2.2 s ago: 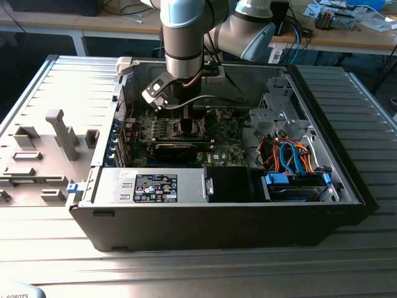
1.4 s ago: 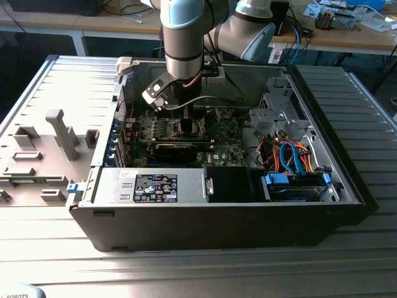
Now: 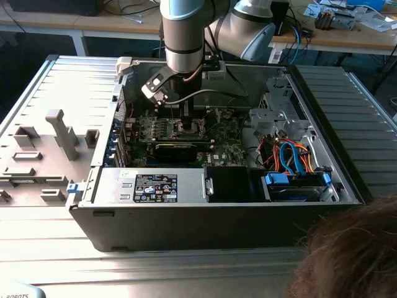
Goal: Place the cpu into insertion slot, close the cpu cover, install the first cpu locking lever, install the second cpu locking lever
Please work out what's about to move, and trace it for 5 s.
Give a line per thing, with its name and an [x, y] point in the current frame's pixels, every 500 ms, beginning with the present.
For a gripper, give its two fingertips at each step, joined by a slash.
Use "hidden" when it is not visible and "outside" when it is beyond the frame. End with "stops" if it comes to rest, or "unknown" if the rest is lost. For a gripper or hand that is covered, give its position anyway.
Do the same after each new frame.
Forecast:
gripper: [187, 130]/[187, 123] [187, 126]/[187, 126] [187, 126]/[187, 126] [189, 127]/[189, 126] [189, 126]/[189, 126] [190, 126]/[190, 126] [190, 125]/[190, 125] [192, 125]/[192, 125] [192, 122]/[192, 121] [192, 119]/[192, 119] [186, 119]/[186, 118]

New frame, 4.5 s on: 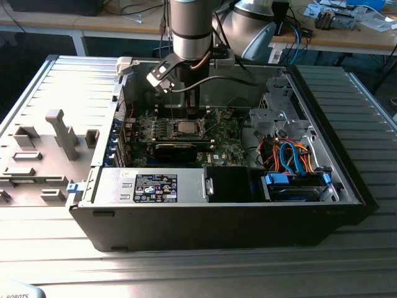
gripper: [192, 119]/[192, 119] [186, 119]/[186, 118] [186, 117]/[186, 117] [187, 115]/[186, 115] [187, 110]/[187, 110] [187, 108]/[187, 108] [187, 108]/[187, 108] [189, 108]/[189, 108] [191, 108]/[191, 108] [192, 108]/[192, 108] [195, 109]/[195, 109]

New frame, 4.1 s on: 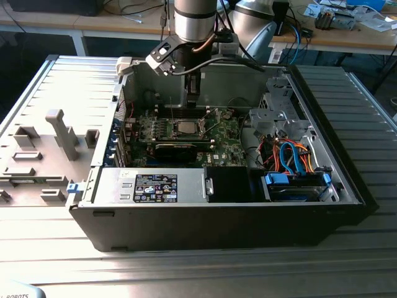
gripper: [191, 108]/[191, 108] [192, 108]/[192, 108] [196, 109]/[196, 109] [198, 109]/[198, 109] [199, 109]/[199, 109] [200, 109]/[200, 109] [202, 109]/[202, 109] [205, 109]/[205, 109] [207, 109]/[207, 109] [210, 110]/[210, 109] [212, 110]/[212, 109]

